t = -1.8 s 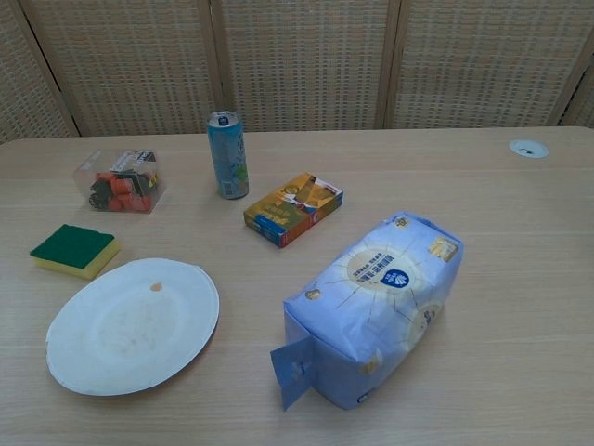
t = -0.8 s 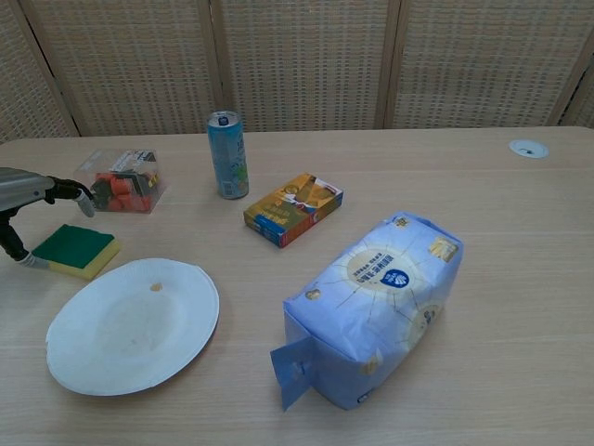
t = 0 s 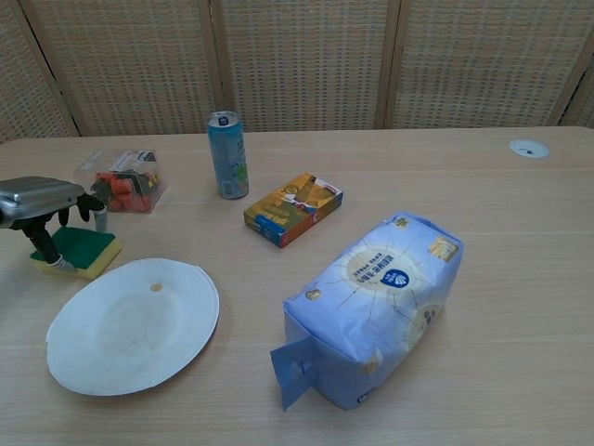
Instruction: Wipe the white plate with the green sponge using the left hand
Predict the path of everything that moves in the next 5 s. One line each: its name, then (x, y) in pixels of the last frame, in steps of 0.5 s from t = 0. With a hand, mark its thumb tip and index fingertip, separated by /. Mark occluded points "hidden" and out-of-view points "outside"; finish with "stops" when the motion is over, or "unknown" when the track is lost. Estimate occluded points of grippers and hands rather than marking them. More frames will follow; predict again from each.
green and yellow sponge: (76, 252) (104, 237) (151, 276) (158, 289) (162, 281) (164, 288) (171, 275) (176, 276) (178, 278) (178, 259) (176, 286)
white plate: (133, 327) (133, 327) (133, 326) (134, 322) (140, 325) (143, 325) (147, 324) (149, 323) (151, 322) stops
five-fingered robot hand: (74, 270)/(101, 232) (100, 257)/(128, 216) (142, 297)/(175, 256) (156, 309)/(183, 267) (157, 301)/(186, 255) (161, 307)/(188, 261) (168, 294)/(192, 247) (174, 294)/(197, 248) (177, 295)/(199, 252) (176, 277)/(197, 232) (177, 304)/(200, 261)

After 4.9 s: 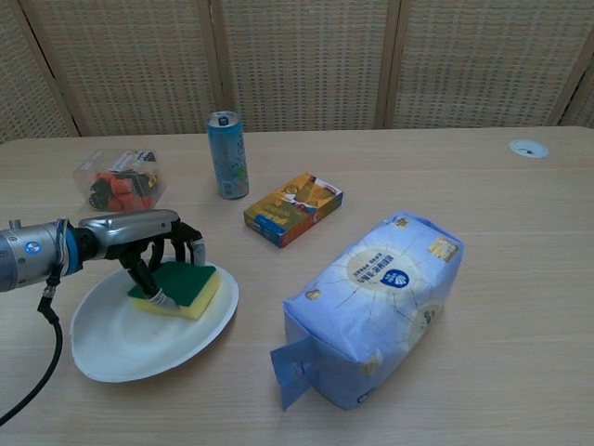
green and yellow sponge: (175, 290) (178, 269) (176, 271) (175, 277) (191, 249) (195, 282) (198, 275) (207, 237) (213, 255) (212, 245) (208, 234)
white plate: (155, 321) (159, 322) (157, 319) (156, 318) (163, 322) (163, 322) (168, 321) (168, 320) stops
five-fingered robot hand: (177, 308)/(200, 266) (176, 288)/(201, 244) (171, 292)/(201, 252) (173, 300)/(203, 260) (187, 274)/(217, 229) (194, 302)/(216, 256) (199, 294)/(218, 246) (209, 256)/(222, 206) (215, 274)/(226, 226) (215, 265)/(224, 215) (211, 254)/(218, 204)

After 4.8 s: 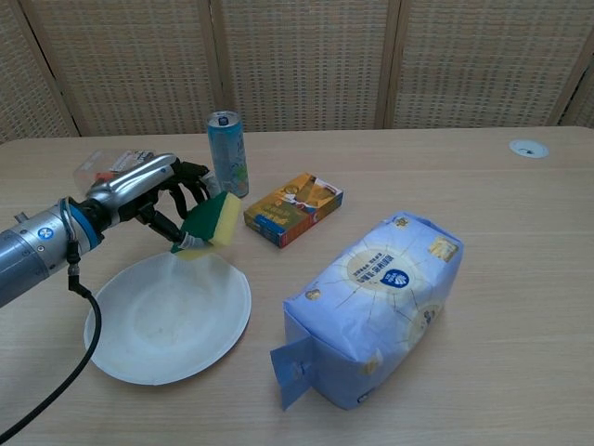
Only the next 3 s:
green and yellow sponge: (208, 225) (208, 248) (223, 238) (225, 248) (159, 195) (69, 238) (33, 259)
white plate: (168, 318) (159, 316) (156, 317) (162, 317) stops
five-fingered robot hand: (210, 245)/(217, 195) (213, 267)/(218, 218) (225, 259)/(231, 208) (227, 269)/(234, 217) (158, 216)/(170, 168) (61, 251)/(100, 190) (23, 235)/(64, 153)

